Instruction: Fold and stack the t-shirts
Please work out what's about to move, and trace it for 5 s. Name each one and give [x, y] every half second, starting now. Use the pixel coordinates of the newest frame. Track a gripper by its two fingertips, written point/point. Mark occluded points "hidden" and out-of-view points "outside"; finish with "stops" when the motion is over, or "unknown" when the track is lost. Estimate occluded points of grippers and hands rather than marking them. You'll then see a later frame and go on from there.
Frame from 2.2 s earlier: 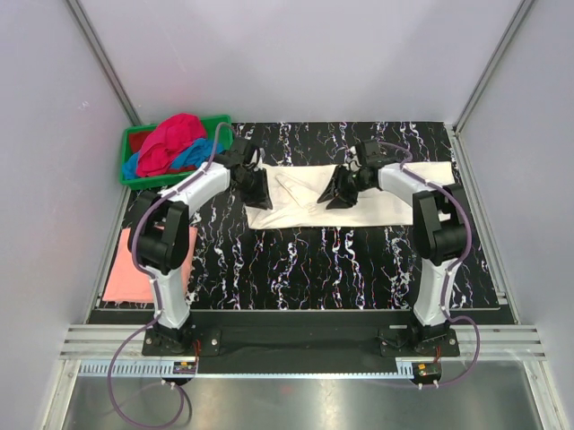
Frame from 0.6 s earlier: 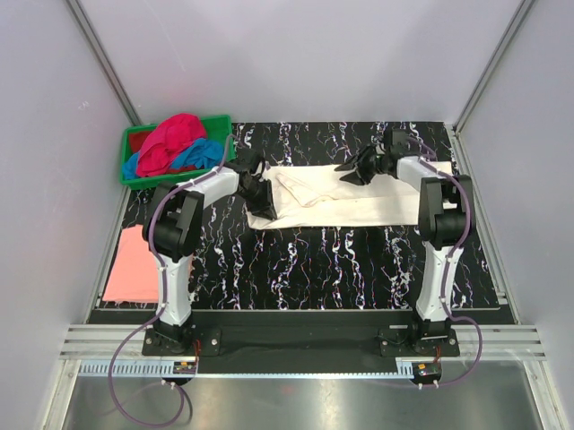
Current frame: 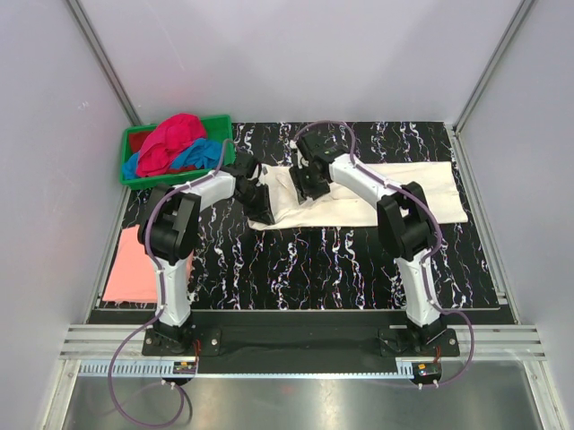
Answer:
cream t-shirt: [355, 195] [355, 195] [355, 195] [355, 195] [355, 195] [355, 195] [354, 195] [352, 206] [348, 223] [345, 233] [344, 232]
robot's left gripper: [270, 223]/[273, 222] [268, 223]/[272, 222] [268, 223]/[271, 222] [268, 223]/[271, 222] [268, 223]/[270, 223] [267, 221]/[272, 220] [273, 206]/[284, 204] [286, 196]/[295, 194] [277, 180]/[288, 181] [267, 137]/[282, 136] [241, 200]/[256, 197]
robot's right gripper: [301, 203]/[313, 199] [307, 207]/[314, 202] [314, 207]/[315, 206] [323, 195]/[323, 195] [354, 175]/[361, 172] [343, 184]/[357, 182] [362, 186]/[383, 186] [375, 194]/[397, 197] [355, 237]/[381, 247] [341, 202]/[368, 201] [293, 198]/[314, 188]

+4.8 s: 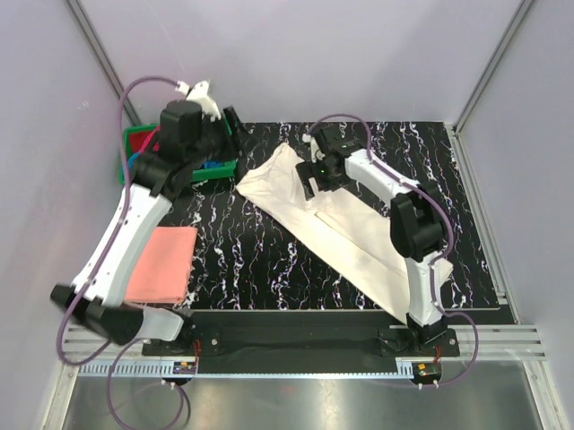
cream t-shirt: [345, 233] [343, 231] [355, 226] [366, 224] [365, 224] [356, 224] [333, 223] [333, 223] [332, 221] [326, 214] [325, 212]
robot's left gripper: [243, 144]/[259, 140] [221, 233]/[237, 230] [224, 232]/[240, 229] [228, 227]/[244, 224] [245, 219]/[260, 217] [246, 222]/[260, 219] [242, 232]/[257, 229] [249, 232]/[263, 230] [244, 249]/[258, 247] [251, 256]/[265, 254] [272, 280]/[282, 277]
robot's right gripper: [308, 198]/[331, 190] [281, 196]/[300, 184] [311, 160]/[333, 169] [324, 156]/[346, 165] [352, 203]/[380, 203] [342, 236]/[369, 233] [304, 231]/[331, 236] [305, 197]/[332, 197] [312, 182]/[332, 180] [306, 173]/[329, 167] [362, 210]/[380, 212]

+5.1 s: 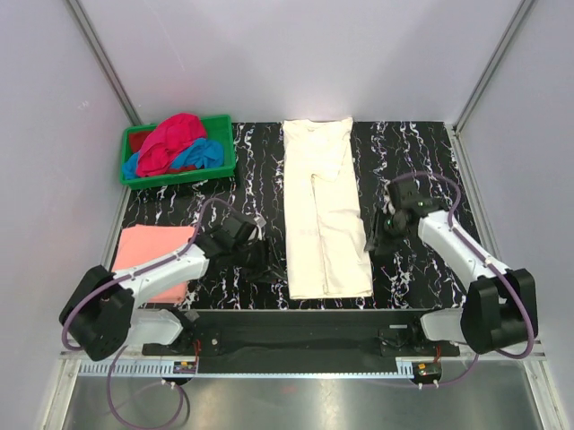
cream t-shirt: [325, 212] [325, 212] [325, 212] [325, 212] [325, 212] [323, 214] [321, 207] [321, 187] [321, 179] stops
robot's left gripper: [276, 281]/[285, 278] [278, 290]/[289, 284] [285, 295]/[297, 289] [288, 295]/[298, 290] [292, 294]/[294, 293] [289, 294]/[289, 294] [290, 284]/[290, 284] [288, 204]/[288, 204] [288, 185]/[288, 185] [289, 182]/[289, 182] [286, 182]/[289, 179]
robot's right gripper: [365, 248]/[375, 251] [361, 276]/[373, 285] [364, 280]/[379, 290] [365, 285]/[379, 294] [368, 286]/[375, 291] [368, 289]/[368, 289] [360, 285]/[360, 285] [355, 204]/[355, 204] [353, 184]/[353, 184] [352, 178]/[352, 178] [349, 175]/[350, 176]

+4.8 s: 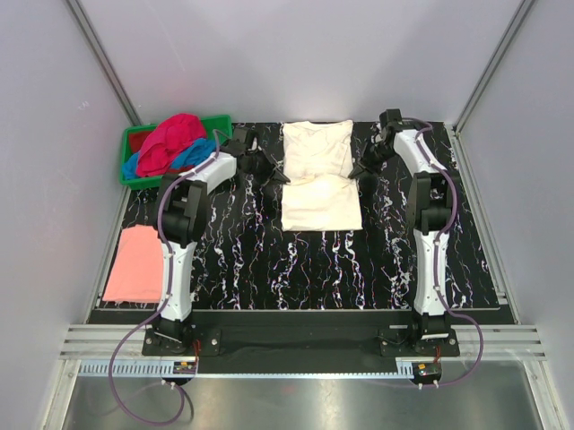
cream t-shirt: [320, 177] [320, 177] [320, 177] [320, 178] [320, 178] [319, 181] [317, 192] [312, 221] stops
robot's left gripper: [288, 181]/[288, 181] [274, 178]/[284, 171] [295, 216]/[298, 215] [286, 229]/[288, 228] [284, 229]/[286, 229] [295, 198]/[301, 196] [289, 237]/[294, 235] [278, 252]/[287, 251] [272, 231]/[281, 228] [274, 230]/[282, 228] [269, 224]/[281, 221]
robot's right gripper: [350, 178]/[350, 178] [360, 174]/[369, 179] [321, 210]/[321, 210] [314, 227]/[314, 227] [331, 229]/[331, 229] [334, 202]/[342, 206] [334, 231]/[342, 235] [339, 246]/[352, 251] [339, 217]/[346, 219] [346, 220]/[346, 220] [340, 215]/[349, 218]

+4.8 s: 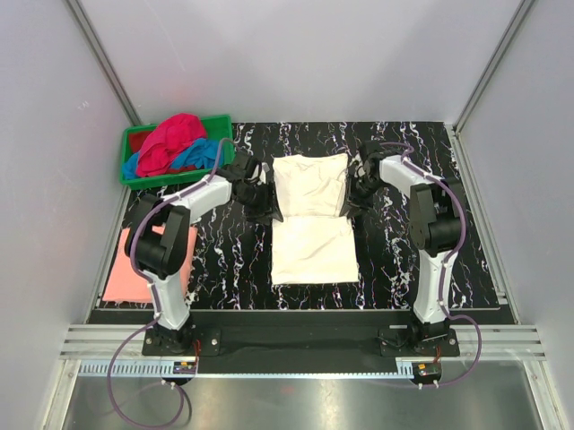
robot's left gripper: [269, 223]/[282, 220] [272, 224]/[277, 223] [273, 223]/[273, 223] [272, 223]/[272, 223] [264, 221]/[274, 218] [272, 250]/[279, 249] [271, 274]/[281, 272] [263, 285]/[277, 278] [268, 285]/[280, 276] [271, 284]/[283, 274] [278, 288]/[287, 277]
robot's right gripper: [341, 216]/[347, 217] [342, 217]/[350, 219] [348, 219]/[348, 219] [348, 213]/[348, 213] [348, 216]/[352, 216] [353, 241]/[357, 242] [343, 267]/[352, 271] [352, 273]/[365, 283] [355, 269]/[363, 279] [358, 274]/[358, 274] [359, 274]/[359, 274]

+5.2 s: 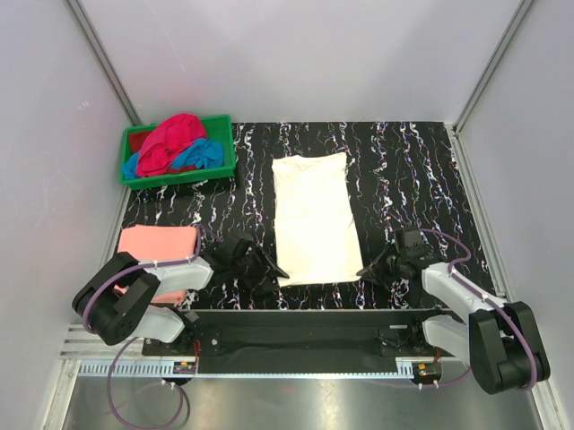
cream t-shirt: [315, 220] [316, 221] [315, 235] [314, 254] [312, 235] [314, 227] [313, 214] stops
robot's left gripper: [278, 288]/[287, 277] [282, 282]/[282, 282] [275, 284]/[275, 284] [269, 308]/[269, 308] [269, 257]/[269, 257] [275, 212]/[275, 212] [277, 184]/[279, 182] [264, 157]/[279, 151] [271, 182]/[289, 179] [265, 185]/[286, 185] [266, 189]/[288, 190]
robot's right gripper: [359, 275]/[359, 275] [359, 276]/[359, 276] [356, 284]/[356, 284] [361, 309]/[361, 309] [353, 261]/[353, 261] [355, 215]/[355, 215] [347, 182]/[350, 185] [353, 170]/[362, 177] [346, 181]/[357, 187] [341, 186]/[351, 191] [345, 183]/[345, 183]

